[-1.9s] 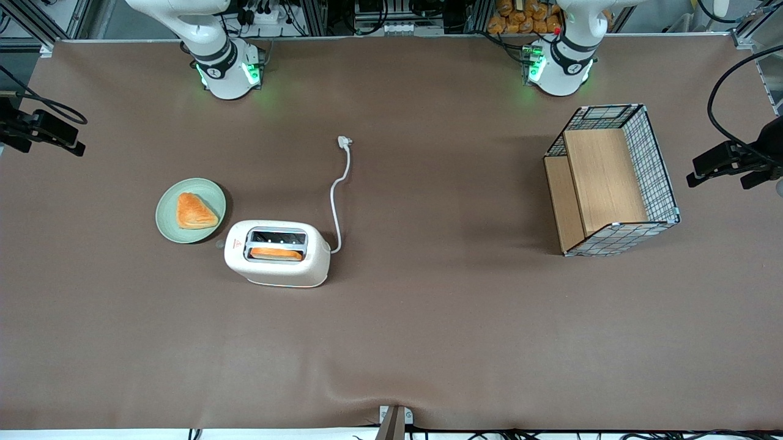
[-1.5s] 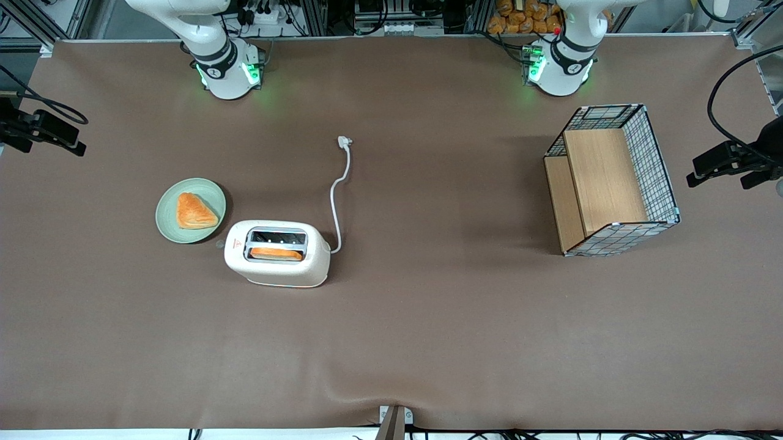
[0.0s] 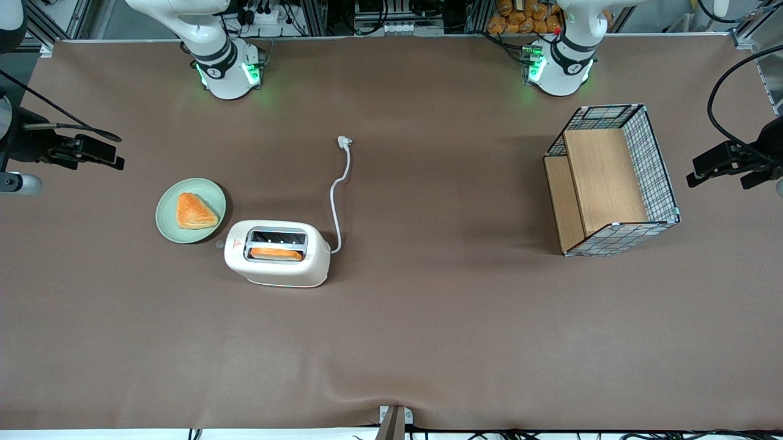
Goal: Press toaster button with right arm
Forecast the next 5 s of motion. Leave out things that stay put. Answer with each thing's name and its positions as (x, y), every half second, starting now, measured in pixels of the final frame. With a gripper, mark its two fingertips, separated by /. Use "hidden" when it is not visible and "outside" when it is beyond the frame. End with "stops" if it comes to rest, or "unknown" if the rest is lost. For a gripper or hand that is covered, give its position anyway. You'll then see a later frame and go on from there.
gripper: (80, 165)/(122, 165) (106, 171)/(148, 169) (112, 171)/(152, 169) (115, 171)/(154, 170) (123, 174)/(161, 173) (128, 178)/(165, 177) (141, 183)/(171, 183) (164, 187)/(166, 187) (169, 190)/(169, 190) (172, 196)/(172, 196) (179, 202)/(179, 202)

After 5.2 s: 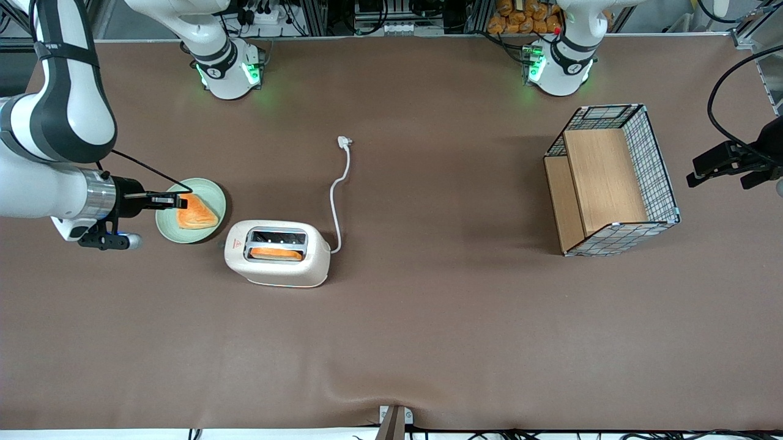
gripper: (185, 203)/(185, 203) (190, 210)/(190, 210) (197, 217)/(197, 217) (202, 226)/(202, 226) (217, 234)/(218, 234) (221, 240)/(222, 240) (226, 241)/(226, 241) stops

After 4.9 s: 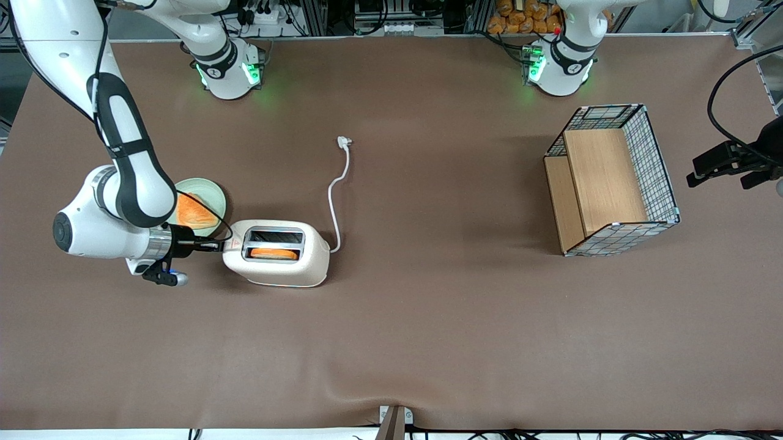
gripper: (230, 245)/(230, 246) (230, 246)/(230, 246) (226, 251)/(228, 251) (207, 263)/(212, 263) (187, 266)/(211, 266) (160, 267)/(192, 264) (107, 234)/(147, 231) (83, 199)/(127, 196) (66, 170)/(110, 172) (62, 165)/(106, 168) (62, 165)/(106, 168)

